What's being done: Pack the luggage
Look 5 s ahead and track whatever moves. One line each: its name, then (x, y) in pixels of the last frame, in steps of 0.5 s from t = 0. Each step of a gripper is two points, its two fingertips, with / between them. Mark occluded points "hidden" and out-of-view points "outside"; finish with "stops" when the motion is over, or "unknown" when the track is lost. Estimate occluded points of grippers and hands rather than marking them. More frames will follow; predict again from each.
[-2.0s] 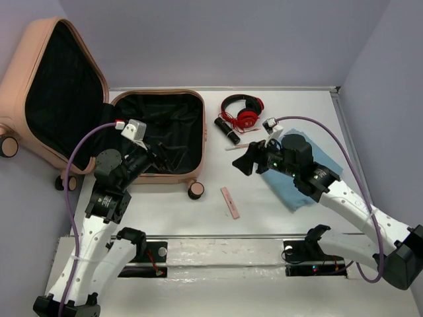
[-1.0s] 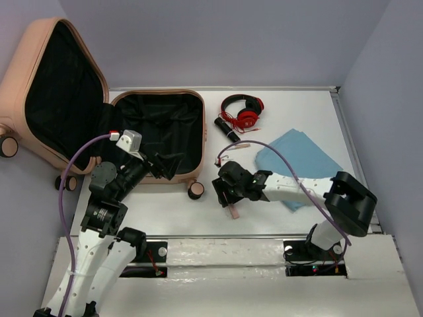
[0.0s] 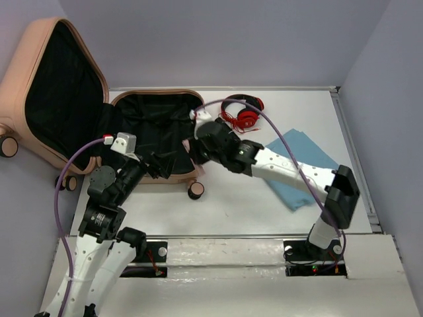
flat pink box: (194, 157) (150, 143) (155, 143) stops
black cylindrical bottle: (227, 131) (227, 131) (227, 131) (227, 131) (226, 132) (205, 132) (169, 131) (147, 143) (164, 141) stops
robot's left gripper: (157, 144)/(177, 151) (147, 146)/(169, 150) stops
robot's right gripper: (191, 153)/(194, 151) (208, 133)/(217, 131) (222, 130)/(231, 126) (225, 138)/(234, 133) (226, 138)/(232, 135) (224, 124)/(231, 122) (172, 141)/(178, 138) (167, 140)/(181, 135) (226, 133)/(229, 133) (235, 156)/(250, 158) (234, 146)/(244, 148)

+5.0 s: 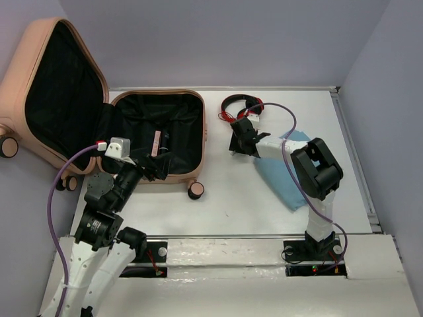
thin pink and white stick: (242, 151) (246, 150) (200, 124) (157, 136) (130, 145) (130, 145) (130, 146) (130, 149) stops
red and black headphones: (242, 112) (242, 112) (242, 112) (242, 112) (243, 114) (233, 113) (181, 106) (140, 152) stops
folded blue cloth: (298, 169) (298, 169) (298, 169) (298, 169) (298, 169) (298, 169) (298, 169) (298, 169) (291, 168) (279, 166) (273, 164)
robot's left gripper: (150, 147)/(172, 152) (150, 147)/(172, 152) (150, 147)/(172, 152) (151, 148)/(173, 153) (151, 147)/(172, 152) (150, 147)/(172, 151) (146, 147)/(168, 151) (147, 147)/(168, 151) (205, 164)/(218, 173) (242, 184)/(261, 192) (230, 170)/(250, 172)
robot's right gripper: (234, 146)/(244, 148) (240, 147)/(241, 147) (200, 130)/(204, 129) (216, 104)/(229, 101) (221, 121)/(231, 116) (231, 119)/(232, 118) (145, 111)/(160, 99) (251, 130)/(269, 133) (324, 168)/(336, 186) (310, 166)/(312, 171) (296, 164)/(304, 180)

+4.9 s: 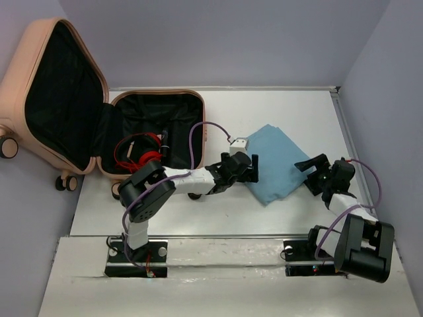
pink hard-shell suitcase: (99, 110) (99, 110) (99, 110) (99, 110) (99, 110) (99, 110) (99, 110) (100, 110) (101, 109) (133, 115) (170, 140)
folded blue cloth: (273, 164) (274, 162) (272, 157) (265, 141) (186, 111) (159, 132) (157, 139) (158, 138) (158, 138) (162, 136) hidden
robot's left gripper: (238, 170)/(258, 172) (234, 165)/(254, 166) (244, 157)/(245, 157) (248, 146)/(250, 146) (152, 89)/(163, 84) (99, 114)/(121, 100) (58, 179)/(78, 156) (44, 166)/(63, 145) (51, 147)/(51, 147) (104, 139)/(104, 138) (184, 121)/(213, 126)
robot's right gripper: (296, 164)/(304, 180) (296, 164)/(303, 177) (286, 165)/(287, 166) (278, 144)/(279, 146) (205, 100)/(207, 100) (170, 143)/(185, 144) (179, 113)/(193, 105) (195, 149)/(209, 141) (200, 155)/(203, 154) (205, 150)/(206, 150) (226, 155)/(227, 155)

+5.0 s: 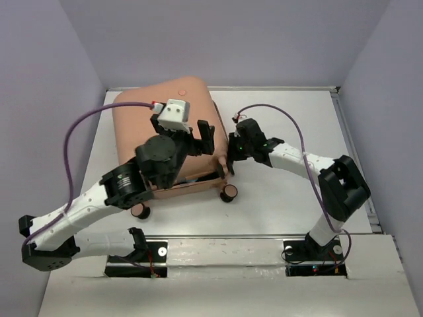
pink hard-shell suitcase: (170, 140) (189, 147) (188, 147) (184, 147) (181, 144) (159, 137) (159, 137) (159, 137) (172, 140) (188, 143) (191, 142)
robot's left gripper: (184, 121)/(213, 126) (146, 61)/(174, 56) (144, 77)/(161, 71) (155, 104)/(163, 100) (129, 117)/(139, 111) (164, 145)/(176, 143) (124, 111)/(142, 101) (91, 97)/(105, 83) (126, 119)/(136, 107) (162, 91)/(173, 82) (193, 89)/(205, 81)
robot's right gripper: (226, 155)/(227, 155) (258, 137)/(261, 137) (219, 203)/(219, 203) (219, 191)/(219, 191) (231, 137)/(232, 137) (198, 91)/(212, 92) (221, 148)/(222, 147) (223, 177)/(227, 175) (212, 162)/(221, 160) (236, 149)/(245, 150) (246, 138)/(255, 139)

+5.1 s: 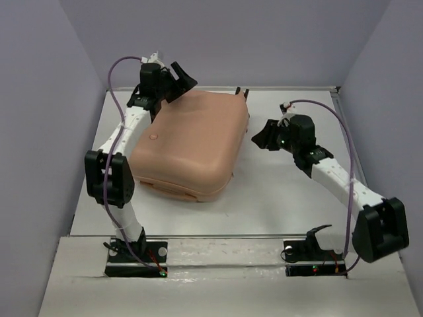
pink hard-shell suitcase: (191, 142) (189, 142) (189, 142) (189, 142) (189, 142) (190, 140) (190, 136) (190, 134) (195, 137) (205, 143) (207, 146)
robot's left gripper: (183, 91)/(196, 82) (153, 156)/(165, 152) (164, 186)/(172, 183) (167, 187)/(175, 184) (174, 186)/(180, 183) (203, 193)/(210, 192) (171, 162)/(186, 157) (118, 134)/(136, 122) (141, 126)/(159, 119) (143, 130)/(162, 127) (145, 134)/(164, 130)
robot's right gripper: (251, 139)/(257, 139) (230, 188)/(234, 183) (229, 183)/(235, 177) (227, 180)/(230, 175) (229, 183)/(229, 183) (213, 202)/(213, 202) (197, 195)/(197, 195) (197, 196)/(197, 196) (189, 194)/(189, 194) (168, 196)/(168, 196) (200, 175)/(216, 164)

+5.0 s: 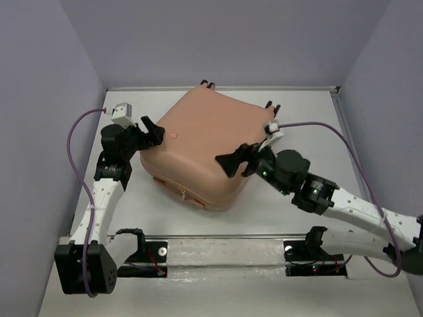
pink hard-shell suitcase: (208, 146) (206, 143) (222, 132) (229, 130) (229, 130) (229, 130) (228, 129) (225, 128) (225, 132) (224, 131) (221, 129)
robot's left gripper: (146, 134)/(164, 130) (147, 136)/(167, 133) (182, 154)/(200, 153) (154, 113)/(173, 107) (161, 123)/(169, 108) (169, 114)/(171, 100) (165, 91)/(167, 79) (155, 100)/(161, 88) (154, 116)/(160, 105) (154, 115)/(160, 104) (133, 129)/(140, 118)
robot's right gripper: (216, 155)/(235, 150) (245, 128)/(260, 134) (241, 86)/(253, 91) (234, 102)/(247, 102) (237, 143)/(250, 136) (222, 162)/(233, 151) (228, 164)/(241, 153) (245, 172)/(258, 166) (271, 173)/(273, 173) (261, 180)/(265, 180) (249, 183)/(251, 183)

